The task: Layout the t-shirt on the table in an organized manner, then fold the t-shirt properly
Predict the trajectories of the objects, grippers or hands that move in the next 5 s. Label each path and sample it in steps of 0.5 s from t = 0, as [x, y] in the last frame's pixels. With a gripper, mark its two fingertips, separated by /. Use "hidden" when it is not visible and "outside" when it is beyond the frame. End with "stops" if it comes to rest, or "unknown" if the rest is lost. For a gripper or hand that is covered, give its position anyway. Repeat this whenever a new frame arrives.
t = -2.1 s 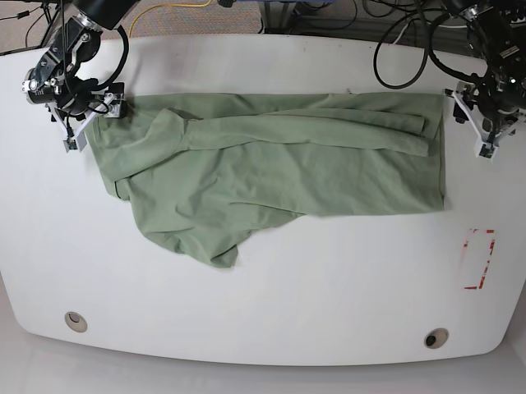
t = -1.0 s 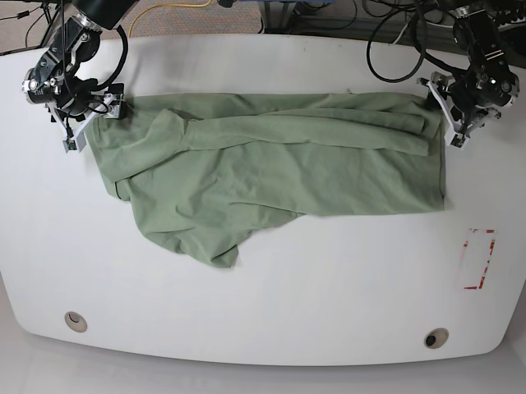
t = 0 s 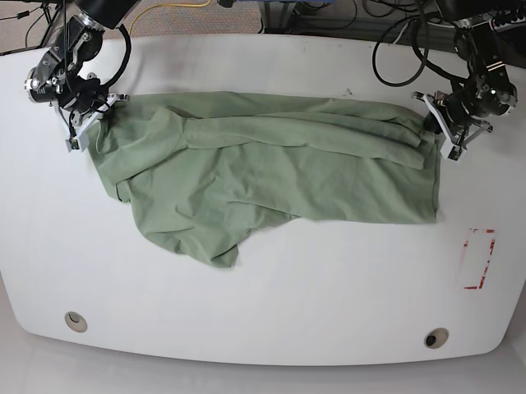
green t-shirt: [258, 166] [255, 155] [256, 139] [255, 138] [251, 133] [251, 133] [251, 133] [251, 134] [252, 133] [252, 130] [255, 126]
robot's left gripper: [429, 127]/[426, 125] [432, 107]/[429, 106] [439, 98]/[436, 96] [449, 86]/[446, 85] [448, 78]/[445, 76] [454, 115]/[435, 104] [441, 118]/[423, 107] [424, 113]/[419, 110] [423, 100]/[420, 99] [426, 88]/[424, 86] [429, 85]/[426, 84]
robot's right gripper: [110, 113]/[109, 113] [105, 85]/[104, 85] [107, 80]/[105, 80] [107, 74]/[106, 74] [105, 64]/[103, 64] [106, 65]/[104, 65] [106, 65]/[104, 65] [106, 68]/[105, 68] [106, 68]/[105, 68] [107, 62]/[105, 62] [107, 60]/[105, 61]

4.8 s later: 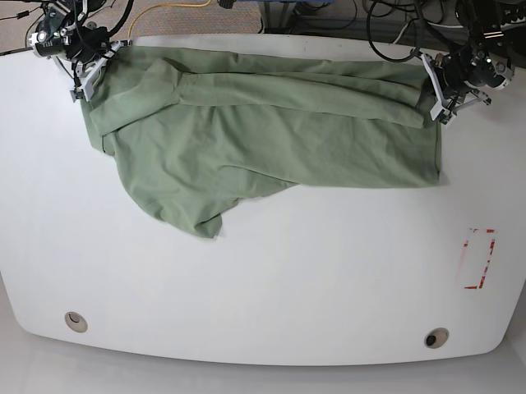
green t-shirt: [252, 129] [258, 122] [263, 116] stops
robot's left gripper: [426, 86]/[424, 85] [440, 79]/[437, 77] [453, 78]/[443, 72] [461, 80]/[448, 72] [471, 111]/[457, 102] [496, 175]/[480, 167] [490, 204]/[475, 199] [484, 201]/[469, 196] [481, 182]/[467, 177] [473, 171]/[459, 166] [481, 170]/[467, 166]
robot's right gripper: [107, 60]/[105, 61] [106, 60]/[105, 60] [107, 60]/[105, 60] [118, 66]/[83, 69] [111, 92]/[75, 95] [114, 159]/[79, 158] [131, 203]/[102, 199] [162, 210]/[133, 208] [192, 214]/[164, 214] [201, 210]/[183, 213] [189, 209]/[188, 209]

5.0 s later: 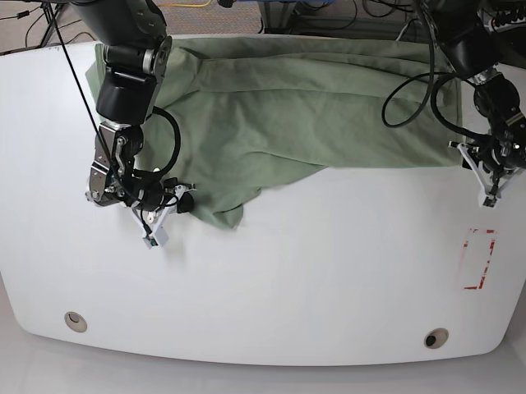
green t-shirt: [265, 115] [265, 116] [263, 117] [263, 117] [263, 117] [263, 117] [262, 118] [261, 121] stops
robot's left gripper: [481, 170]/[467, 166] [466, 161]/[452, 159] [454, 165]/[440, 164] [460, 168]/[438, 165] [458, 168]/[436, 164] [445, 176]/[423, 170] [450, 170]/[428, 164] [440, 167]/[438, 167] [442, 178]/[440, 178] [447, 175]/[445, 174] [445, 163]/[443, 162]
robot's right gripper: [189, 209]/[188, 209] [184, 214]/[183, 214] [183, 214]/[183, 215] [184, 210]/[183, 210] [185, 204]/[184, 204] [185, 205]/[184, 205] [182, 204]/[181, 204] [178, 206]/[178, 206] [161, 222]/[160, 222] [145, 219]/[145, 219] [137, 203]/[136, 204]

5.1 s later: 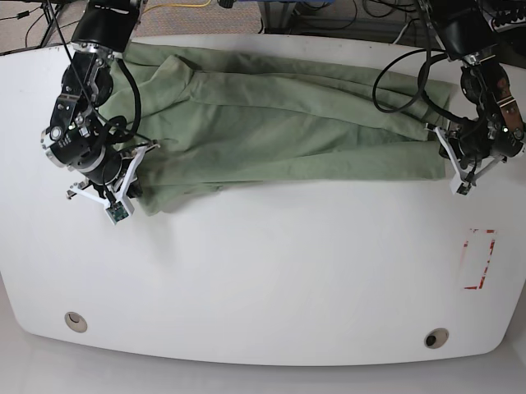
green t-shirt: [263, 122] [263, 120] [263, 119] [263, 119] [263, 119] [263, 119] [263, 117] [264, 112] [265, 108] [265, 103] [266, 99]
robot's left gripper: [444, 158]/[442, 157] [443, 150]/[441, 149] [459, 186]/[438, 180] [444, 180]/[423, 177] [437, 185]/[417, 182] [428, 179]/[427, 179] [443, 176]/[441, 176] [450, 169]/[448, 168] [448, 155]/[446, 154] [452, 146]/[451, 146] [460, 146]/[458, 146]
robot's right gripper: [137, 196]/[137, 197] [142, 172]/[141, 173] [144, 172]/[144, 173] [146, 172]/[145, 173] [147, 172]/[146, 173] [147, 172]/[146, 173] [146, 176]/[146, 177] [146, 181]/[146, 181] [126, 154]/[126, 154] [134, 132]/[133, 132] [136, 117]/[136, 117]

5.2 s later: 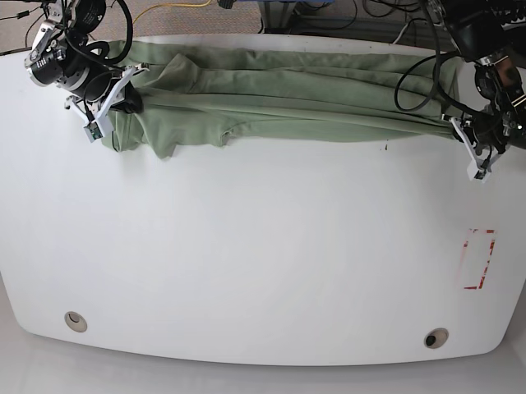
green t-shirt: [266, 97] [266, 97] [266, 97] [266, 97] [268, 98] [269, 113] [265, 135] [260, 141] [256, 144] stops
robot's left gripper: [459, 139]/[457, 139] [463, 137]/[446, 131] [456, 188]/[436, 179] [439, 149]/[420, 139] [431, 134]/[414, 125] [424, 158]/[407, 151] [423, 180]/[406, 173] [422, 184]/[404, 177] [423, 188]/[406, 181] [427, 186]/[409, 178] [428, 186]/[411, 178]
robot's right gripper: [137, 111]/[136, 111] [152, 92]/[121, 103] [138, 133]/[110, 141] [156, 128]/[153, 128] [142, 109]/[139, 110] [151, 134]/[149, 134] [127, 161]/[124, 162] [122, 165]/[120, 165] [123, 183]/[104, 187] [155, 197]/[130, 200] [161, 198]/[139, 199]

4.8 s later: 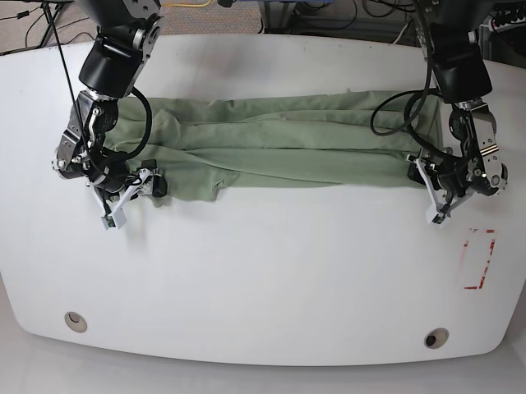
robot's right gripper: [162, 196]/[138, 198] [157, 198]/[154, 198] [150, 202]/[149, 202] [165, 171]/[164, 171] [169, 148]/[168, 148] [167, 127]/[153, 133] [171, 140]/[154, 148] [187, 156]/[176, 161] [179, 141]/[170, 145] [141, 150]/[131, 153] [170, 162]/[159, 166]

